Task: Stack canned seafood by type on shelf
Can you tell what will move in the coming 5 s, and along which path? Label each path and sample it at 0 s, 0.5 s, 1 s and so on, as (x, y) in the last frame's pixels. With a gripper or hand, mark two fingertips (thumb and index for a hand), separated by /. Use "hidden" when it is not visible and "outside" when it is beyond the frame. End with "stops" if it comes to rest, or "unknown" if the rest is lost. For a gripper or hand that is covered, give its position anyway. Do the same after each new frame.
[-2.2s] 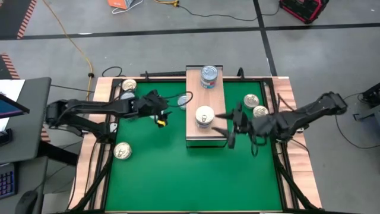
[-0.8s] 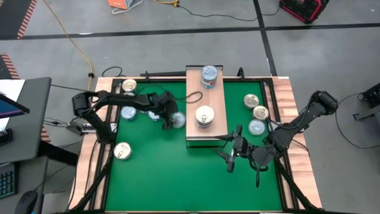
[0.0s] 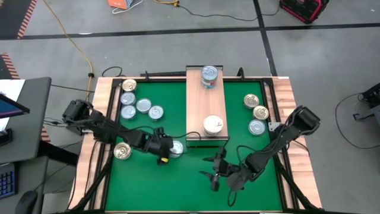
silver can with green label: (175, 149) (173, 148) (171, 148) (171, 147) (171, 147) (171, 147) (172, 147) (169, 150) (163, 158) (165, 157) (166, 156)
robot's left gripper: (168, 142)/(169, 151) (164, 149)/(165, 159) (162, 149)/(163, 159) (160, 145)/(162, 156) (162, 140)/(164, 150) (161, 138)/(163, 148) (165, 141)/(167, 150) (162, 145)/(163, 155) (159, 145)/(160, 155) (157, 148)/(159, 158) (168, 154)/(170, 165)
robot's right gripper: (199, 172)/(202, 160) (214, 162)/(218, 151) (222, 135)/(229, 125) (216, 131)/(222, 122) (208, 162)/(211, 149) (199, 174)/(202, 161) stops

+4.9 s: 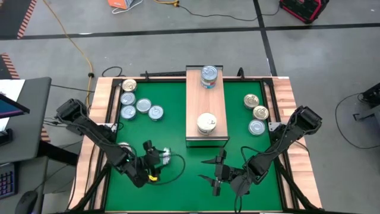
silver can with green label: (166, 156) (166, 155) (167, 152) (167, 153) (165, 149) (162, 145) (171, 132) (186, 105) (191, 104) (196, 102) (200, 100)
robot's left gripper: (167, 153)/(169, 164) (168, 150)/(170, 161) (169, 162)/(161, 167) (171, 159)/(162, 162) (167, 153)/(159, 154) (166, 146)/(162, 149) (172, 127)/(170, 133) (186, 94)/(186, 98) (196, 97)/(196, 99) (197, 91)/(199, 97) (189, 84)/(190, 94)
robot's right gripper: (199, 175)/(201, 162) (199, 175)/(202, 162) (199, 174)/(202, 161) (199, 174)/(202, 161) (200, 174)/(203, 161) (200, 174)/(203, 161) (212, 170)/(215, 158) (220, 160)/(223, 147) (223, 157)/(226, 145) stops

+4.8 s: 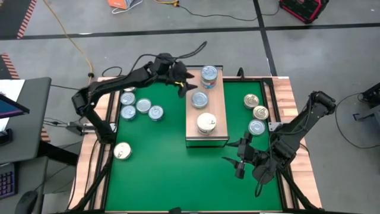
silver can with blue label: (156, 113) (156, 113) (156, 113) (156, 113) (156, 113) (156, 113) (156, 113) (158, 116) (158, 120) stops
robot's left gripper: (195, 78)/(197, 87) (186, 92)/(186, 103) (193, 92)/(194, 103) (194, 90)/(195, 102) (168, 101)/(170, 112) (150, 101)/(153, 110) (154, 107)/(157, 117) (156, 112)/(158, 122) (155, 116)/(158, 125) (156, 123)/(159, 133) (154, 124)/(155, 130)

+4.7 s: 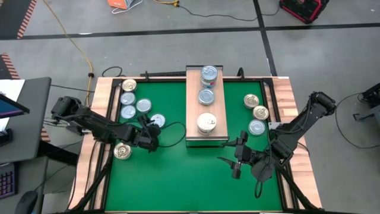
silver can with blue label: (158, 121) (156, 122) (155, 124) (153, 125) (151, 129) (150, 131) hidden (150, 134) (150, 134) (150, 135) hidden
robot's left gripper: (155, 121)/(159, 131) (154, 127)/(154, 130) (153, 132)/(153, 132) (152, 134)/(152, 134) (151, 137)/(151, 137) (153, 152)/(153, 152) (160, 130)/(160, 136) (153, 122)/(151, 133) (152, 125)/(150, 132) (152, 131)/(152, 131) (146, 134)/(146, 137)

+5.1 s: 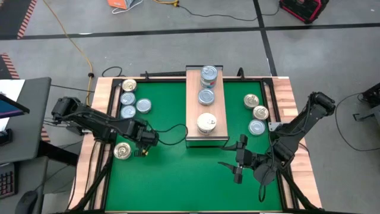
silver can with blue label: hidden hidden (156, 153) (156, 152) (159, 150) (160, 161) (160, 162) (161, 161) (161, 161) (160, 160) (163, 158)
robot's left gripper: (146, 139)/(146, 143) (159, 155)/(158, 158) (160, 160)/(159, 163) (156, 160)/(154, 166) (157, 159)/(156, 159) (155, 163)/(155, 163) (146, 161)/(146, 161) (147, 161)/(151, 171) (155, 158)/(160, 171) (157, 154)/(162, 166) (159, 154)/(161, 160)
robot's right gripper: (219, 162)/(221, 149) (221, 175)/(221, 160) (222, 178)/(222, 163) (222, 178)/(221, 162) (221, 178)/(220, 162) (220, 177)/(220, 162) (220, 177)/(220, 162) (219, 178)/(219, 163) (217, 176)/(218, 161) (217, 176)/(218, 161) (215, 177)/(215, 163)

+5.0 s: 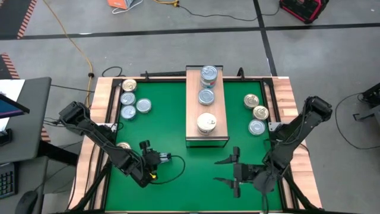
silver can with blue label: (163, 158) (167, 156) (175, 126) (185, 89) (196, 75) (208, 67) stops
human hand: outside outside outside outside outside (185, 213)/(190, 205) (188, 213)/(195, 204) (190, 212)/(200, 202) (191, 212)/(206, 199) stops
robot's left gripper: (159, 154)/(161, 160) (163, 153)/(164, 159) (169, 127)/(170, 132) (180, 88)/(182, 93) (195, 75)/(196, 79) (206, 64)/(204, 69) (208, 66)/(206, 71) stops
robot's right gripper: (215, 177)/(215, 163) (202, 175)/(203, 161) (213, 159)/(214, 145) (219, 123)/(224, 112) (222, 109)/(228, 99) (223, 112)/(229, 102) (224, 111)/(230, 101) stops

